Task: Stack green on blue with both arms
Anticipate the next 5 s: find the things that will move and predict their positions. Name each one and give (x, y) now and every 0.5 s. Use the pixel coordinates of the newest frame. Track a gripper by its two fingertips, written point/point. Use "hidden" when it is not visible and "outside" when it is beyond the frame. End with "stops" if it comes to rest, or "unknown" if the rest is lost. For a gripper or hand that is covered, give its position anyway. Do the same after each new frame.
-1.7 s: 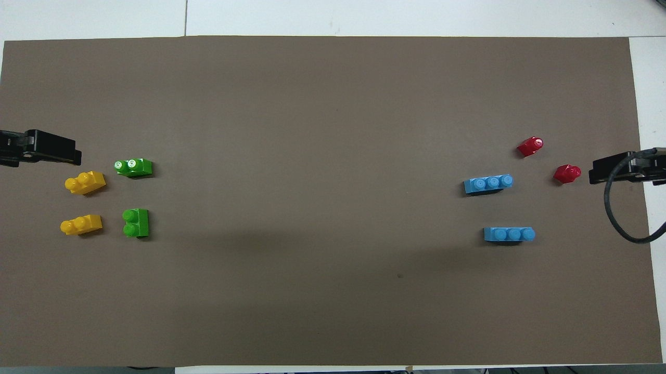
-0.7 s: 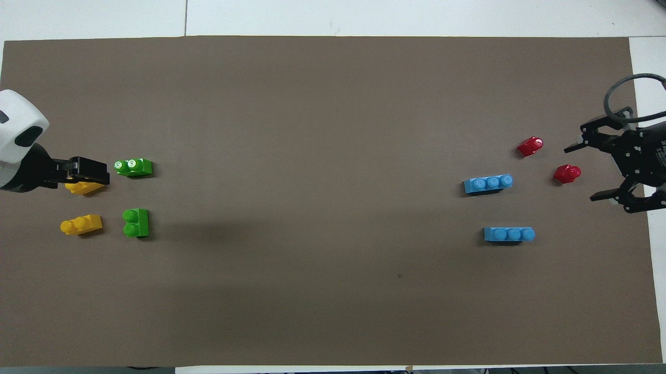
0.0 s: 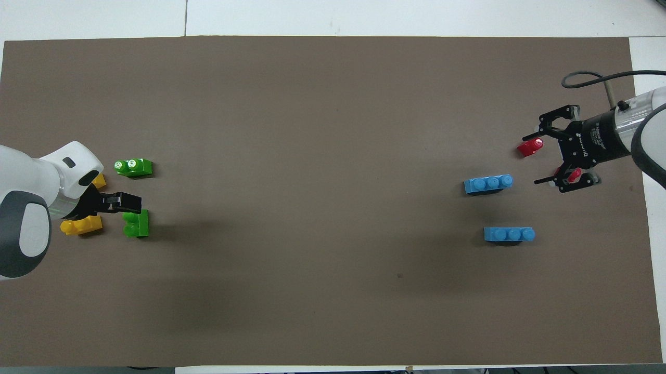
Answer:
green two-stud brick: (136, 222) (136, 222) (136, 222) (136, 222) (136, 222) (136, 220) (127, 211) (133, 198) (164, 192) (203, 186) (234, 180)
long blue brick: (488, 184) (488, 184) (488, 184) (488, 184) (488, 184) (487, 186) (469, 171) (395, 166) (341, 175) (328, 187) (322, 199)
robot's left gripper: (135, 207)/(94, 210) (145, 212)/(106, 213) (147, 218)/(110, 219) (149, 222)/(116, 222) (145, 222)/(123, 222) (141, 222)/(128, 222) (133, 210)/(118, 211) (131, 192)/(116, 196) (168, 184)/(155, 194) (207, 176)/(199, 190) (232, 166)/(230, 182)
robot's right gripper: (535, 180)/(524, 141) (519, 187)/(511, 151) (513, 197)/(505, 162) (508, 201)/(500, 169) (504, 200)/(497, 168) (498, 192)/(494, 177) (488, 172)/(485, 157) (404, 172)/(401, 155) (346, 185)/(346, 169) (340, 193)/(340, 179) (330, 204)/(330, 191)

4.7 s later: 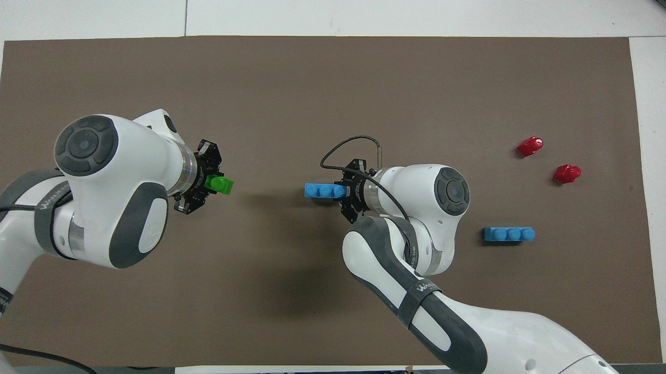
green two-stud brick: (216, 184) (243, 179) (281, 197) (295, 181) (305, 185) (309, 188) (307, 190) (312, 202) stops
robot's left gripper: (217, 173)/(211, 188) (241, 168)/(240, 184) (281, 188)/(281, 203) (293, 173)/(295, 187) (304, 179)/(308, 193) (307, 182)/(310, 196) (306, 183)/(308, 197) (310, 195)/(312, 209) (311, 194)/(313, 209) (288, 171)/(291, 211) (203, 138)/(193, 183)
robot's right gripper: (336, 198)/(337, 184) (330, 207)/(330, 194) (330, 207)/(330, 193) (330, 207)/(330, 193) (331, 207)/(330, 193) (331, 207)/(330, 194) (331, 207)/(330, 194) (331, 207)/(330, 194) (331, 207)/(330, 194) (340, 216)/(338, 184) (355, 203)/(355, 169)

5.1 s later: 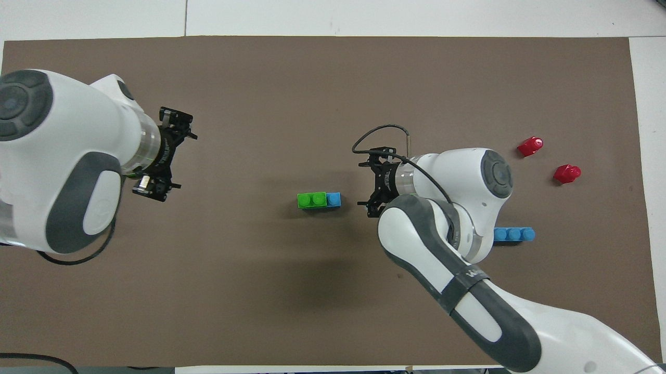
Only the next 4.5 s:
robot's left gripper: (185, 136)/(170, 181) (133, 147)/(97, 183) (118, 163)/(66, 178) (129, 174)/(78, 188) (131, 176)/(79, 189) (129, 160)/(78, 174) (117, 150)/(64, 162) (106, 149)/(51, 160) (105, 153)/(51, 165) (105, 155)/(51, 167)
robot's right gripper: (362, 200)/(363, 165) (425, 177)/(415, 134) (504, 162)/(469, 135) (577, 150)/(528, 143) (616, 159)/(563, 155) (626, 160)/(570, 157) (627, 160)/(572, 157) (628, 154)/(572, 151) stops

